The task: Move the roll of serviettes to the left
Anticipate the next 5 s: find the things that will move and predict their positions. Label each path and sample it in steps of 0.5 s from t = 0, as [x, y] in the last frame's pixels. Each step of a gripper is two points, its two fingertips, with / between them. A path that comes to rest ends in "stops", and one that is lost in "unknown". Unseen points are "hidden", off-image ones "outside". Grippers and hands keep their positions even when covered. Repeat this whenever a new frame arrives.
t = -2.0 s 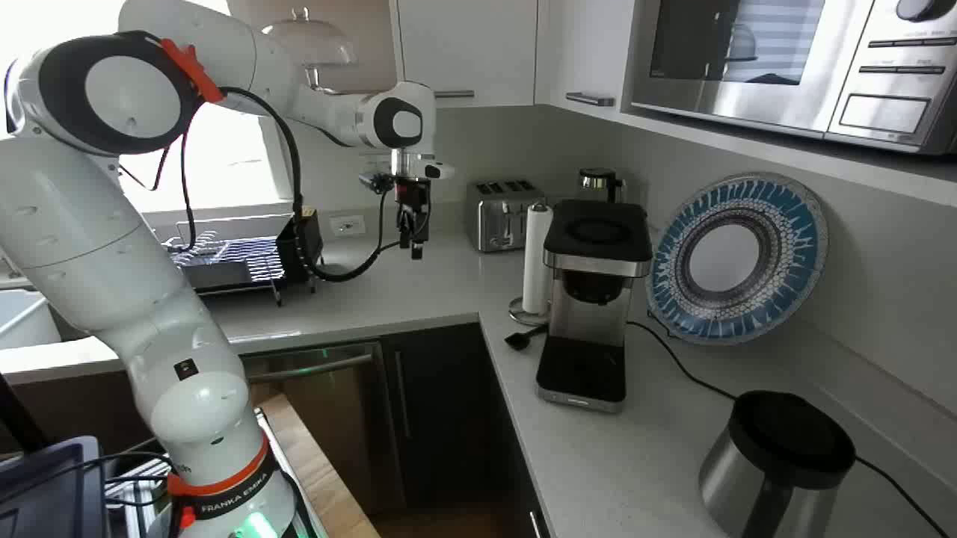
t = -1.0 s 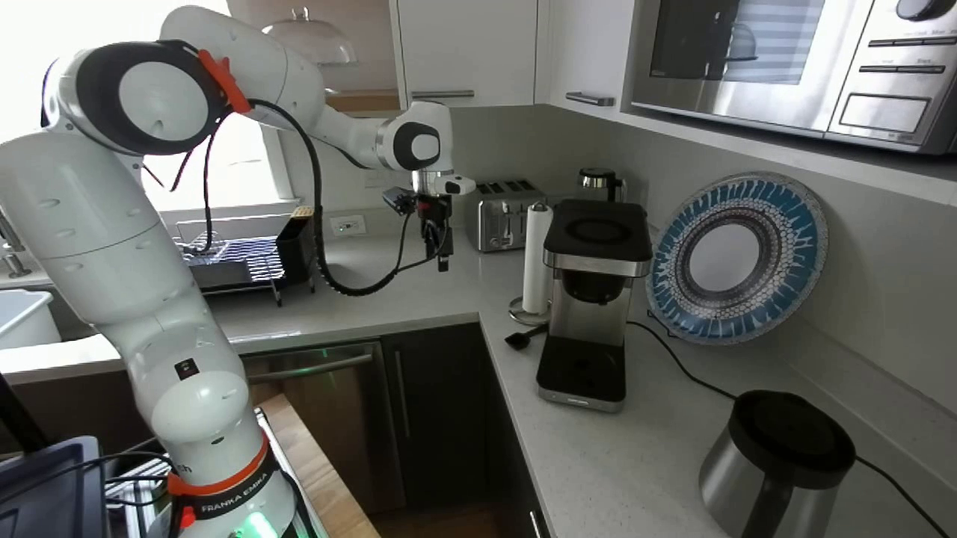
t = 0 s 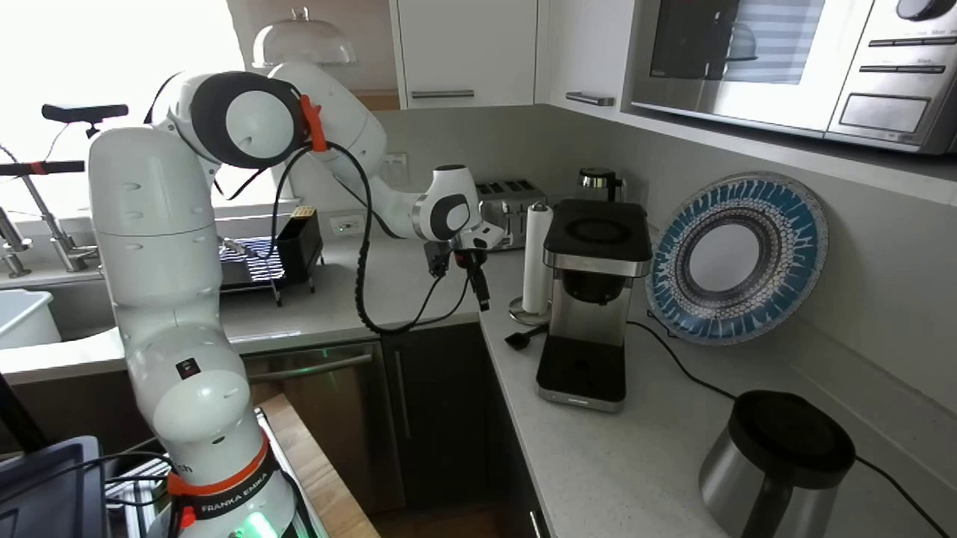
white paper towel roll on metal holder: [535, 265] [535, 265] [535, 265] [535, 265] [535, 265] [537, 264] [538, 263] [538, 263] [528, 254] [510, 244] [516, 231]
gripper: [486, 309]/[478, 292] [498, 311]/[490, 293] [512, 317]/[504, 299] [518, 316]/[514, 304] [520, 314]/[517, 305] [523, 312]/[520, 304] [528, 315]/[524, 307] [524, 310]/[523, 308] [513, 301]/[511, 299] [495, 290]/[493, 288] [494, 272]/[491, 270]

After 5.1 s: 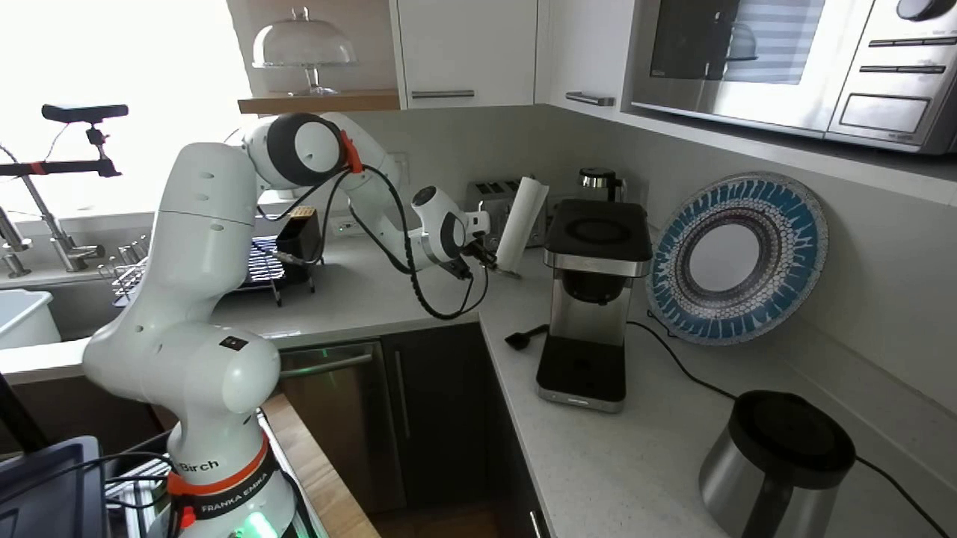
white paper towel roll on metal holder: [517, 227] [513, 227] [505, 228] [496, 229] [487, 230] stops
gripper: [494, 267]/[491, 266] [493, 268]/[490, 267] [490, 279]/[488, 278] [487, 279]/[485, 278] [479, 273]/[477, 271] [484, 269]/[473, 265] [486, 275]/[467, 267] [476, 277]/[456, 269] [466, 282]/[448, 268] [482, 282]/[470, 262] [475, 260]/[468, 242]

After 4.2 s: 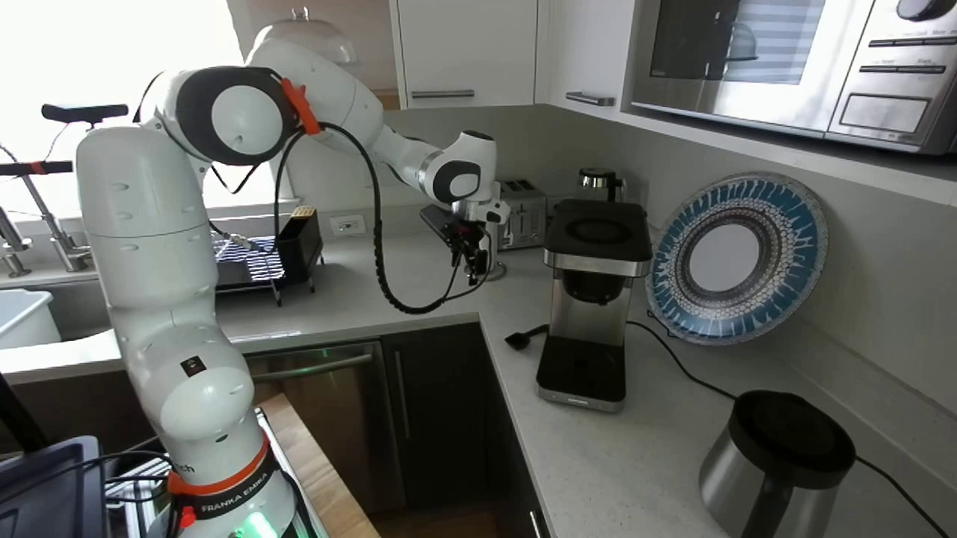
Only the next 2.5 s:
gripper: [473, 285]/[457, 268] [481, 273]/[471, 253] [468, 253]/[460, 238] [465, 236]/[447, 224] stops

